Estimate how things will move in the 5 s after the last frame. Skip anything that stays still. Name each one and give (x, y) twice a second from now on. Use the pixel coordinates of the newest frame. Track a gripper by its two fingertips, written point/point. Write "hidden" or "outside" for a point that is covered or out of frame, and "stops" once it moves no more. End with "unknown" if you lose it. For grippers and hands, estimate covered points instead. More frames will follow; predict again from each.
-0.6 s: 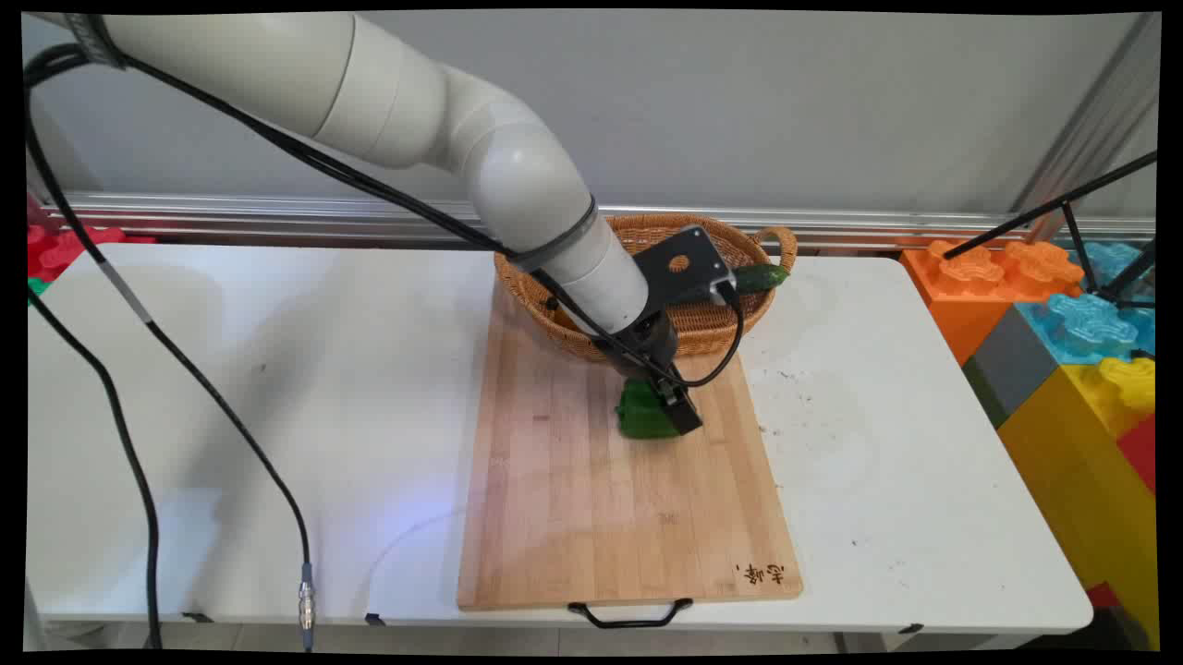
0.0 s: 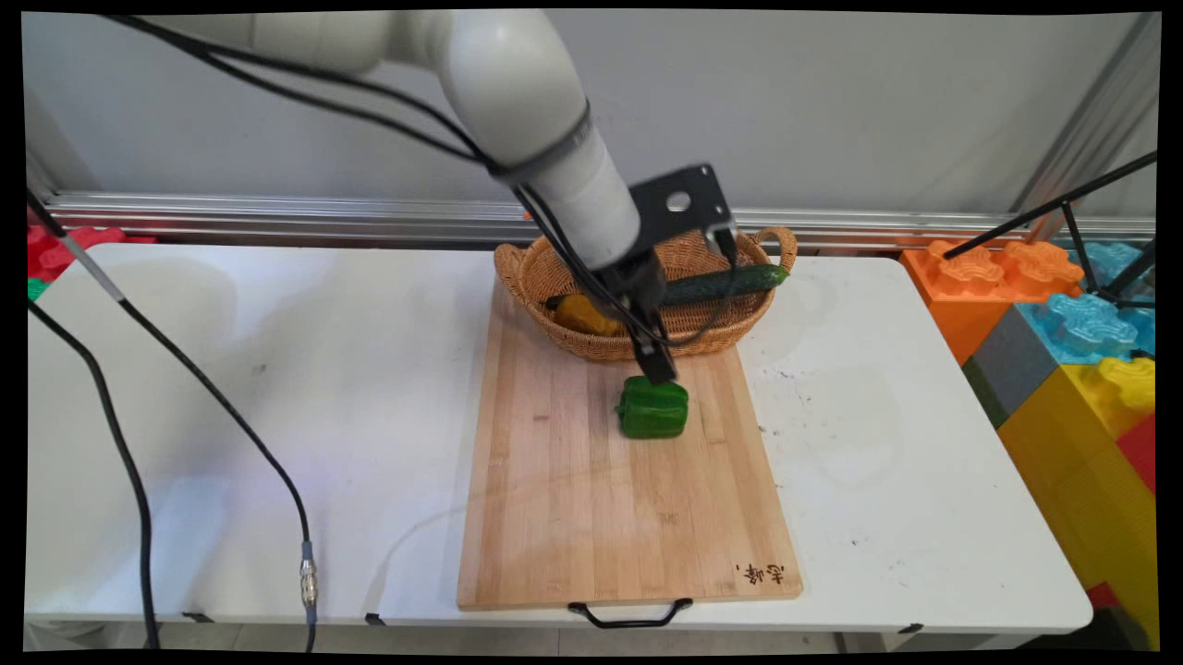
long green cucumber: (671, 292) (671, 292) (671, 292) (671, 292) (671, 292) (670, 295) (682, 255) (700, 241) (695, 316) (673, 408) (641, 462)
black robot gripper: (662, 382)/(645, 345) (652, 342)/(637, 308) (641, 301)/(628, 270) (671, 312)/(656, 279) (687, 311)/(676, 284) (689, 311)/(680, 288) (705, 274)/(696, 248) (731, 264)/(720, 233) (739, 341)/(726, 305) (727, 436)/(713, 395) (688, 499)/(678, 454)

